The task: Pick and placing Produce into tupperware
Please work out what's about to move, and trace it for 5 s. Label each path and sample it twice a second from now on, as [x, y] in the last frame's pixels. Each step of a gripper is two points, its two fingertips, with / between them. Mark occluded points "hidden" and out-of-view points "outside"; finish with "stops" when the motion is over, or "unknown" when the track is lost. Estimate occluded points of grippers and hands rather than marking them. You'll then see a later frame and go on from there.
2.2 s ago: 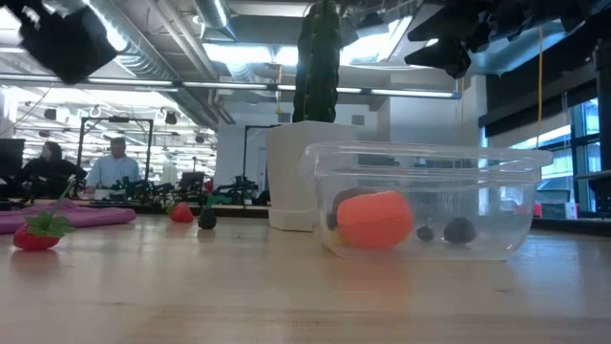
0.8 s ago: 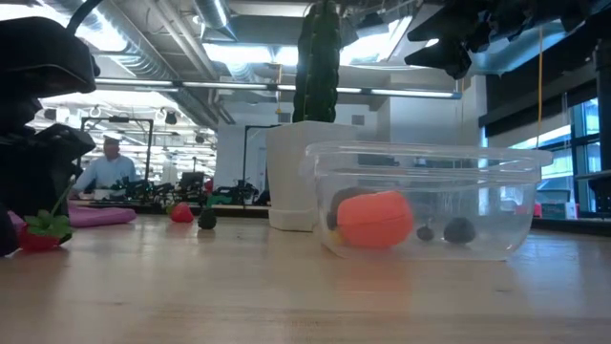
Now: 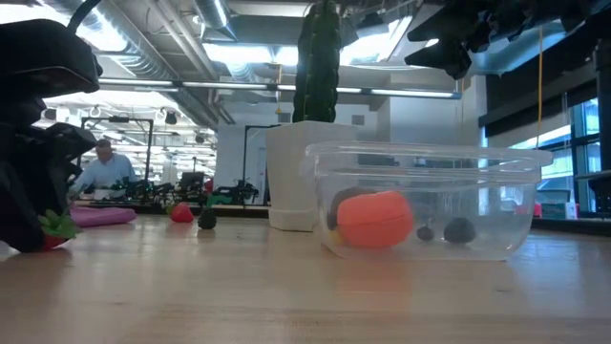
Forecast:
red strawberry with long stem: [48, 234] [143, 149] [315, 42] [353, 132] [359, 155] hidden hidden hidden hidden hidden hidden
robot's left gripper: [68, 241]/[45, 248] [163, 155]/[155, 153] [318, 53]/[319, 40] [358, 150]/[362, 147] [354, 146]/[359, 142] [272, 62]/[273, 45] [232, 72]/[234, 60] [211, 149]/[213, 143] [213, 189]/[217, 184] [214, 224]/[218, 225] [209, 234]/[211, 237]

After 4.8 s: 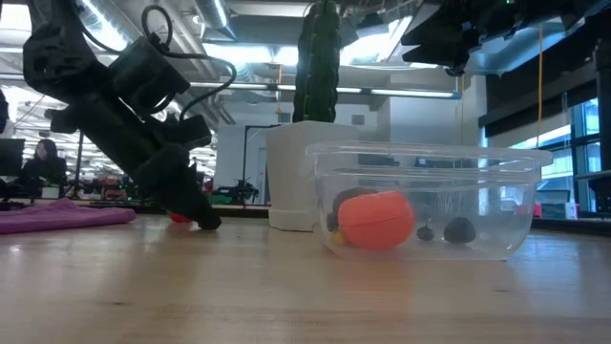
blackberry: [207, 219] [207, 219] [211, 205] [235, 152] [278, 152] [322, 152] [345, 186] [342, 223] [342, 229] stops
orange toy fruit: [376, 220] [376, 220] [376, 220] [376, 220] [376, 220] [376, 220] [377, 220] [391, 221] stops
robot's left gripper: [212, 231]/[216, 232] [207, 236]/[209, 238] [209, 231]/[210, 232] [258, 114]/[258, 106] [323, 31]/[325, 21] [355, 115]/[358, 107] [351, 169]/[355, 163] [347, 134]/[352, 123] [263, 29]/[265, 19] [207, 57]/[207, 50] [180, 95]/[177, 93]

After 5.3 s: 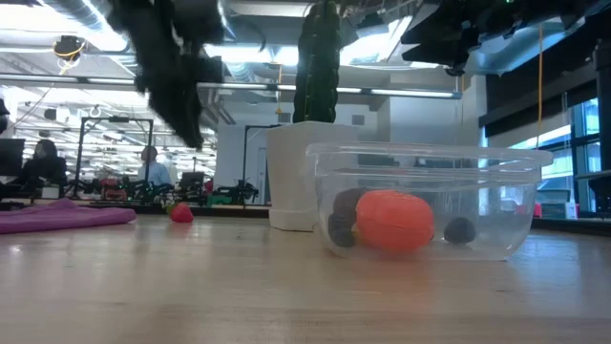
red strawberry: [181, 213] [181, 213] [181, 213] [181, 213] [181, 213] [183, 192] [225, 86] [304, 30] [367, 87] [393, 159] [409, 196]
robot's left gripper: [200, 150]/[194, 147] [194, 183]/[189, 184] [186, 209]/[179, 212] [184, 220]/[179, 223] [186, 220]/[182, 222] [185, 219]/[183, 221] [221, 96]/[218, 76] outside [379, 98]/[389, 86] [396, 161]/[412, 149] [396, 162]/[412, 150]
robot's right gripper: [400, 41]/[402, 57] [400, 41]/[402, 57] [399, 44]/[402, 60] [399, 44]/[402, 60] [399, 44]/[402, 60] [399, 45]/[402, 60] [400, 46]/[402, 60] [403, 55]/[404, 68] [410, 71]/[411, 83] [415, 80]/[415, 91] [415, 80]/[415, 91]

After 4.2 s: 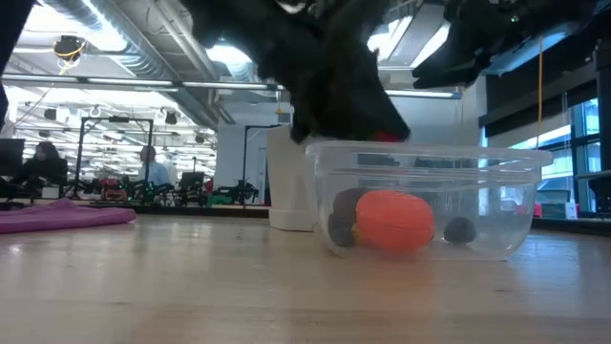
red strawberry: [384, 138] [399, 174] [415, 211] [430, 225] stops
cactus in white pot: [313, 134] [313, 134] [313, 134] [313, 134] [313, 134] [313, 134] [311, 134] [306, 134] [301, 134] stops
robot's left gripper: [390, 146]/[403, 136] [396, 161]/[412, 149] [397, 164]/[416, 148] [374, 54]/[390, 19] [269, 6]/outside [210, 91]/[216, 77] [207, 101]/[214, 86] stops
robot's right gripper: [412, 76]/[413, 87] [415, 80]/[415, 91] [415, 80]/[415, 91] [415, 78]/[415, 90] [390, 78]/[402, 93] [376, 145]/[392, 151] [364, 194]/[382, 199] [356, 193]/[374, 199] [363, 197]/[367, 197] stops

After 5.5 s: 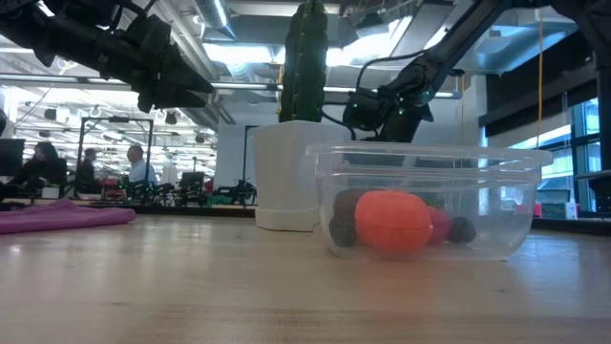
small red berry: hidden hidden hidden hidden [380, 97] [369, 25] [391, 110] [403, 169] [402, 187] hidden hidden
robot's right gripper: [360, 217]/[361, 215] [361, 223]/[362, 221] [364, 220]/[364, 220] [381, 211]/[381, 211] [392, 99]/[392, 99] [388, 35]/[388, 35] [420, 133]/[420, 133] [424, 186]/[423, 186] [426, 183]/[417, 186] [392, 106]/[382, 117] [374, 82]/[373, 80]

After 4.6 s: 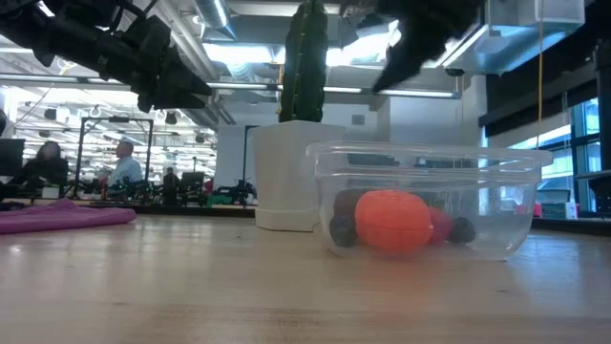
robot's left gripper: [205, 104]/[212, 93] [205, 104]/[212, 92] [205, 104]/[212, 93] [203, 108]/[210, 97] [200, 114]/[207, 104] stops
robot's right gripper: [380, 85]/[373, 95] [376, 89]/[375, 89] [363, 134]/[365, 135] [356, 173]/[353, 173] [359, 202]/[354, 201] [353, 211]/[347, 209] [353, 211]/[348, 209] [353, 211]/[348, 209] [354, 221]/[349, 218] [354, 221]/[352, 220] [359, 219]/[359, 219]

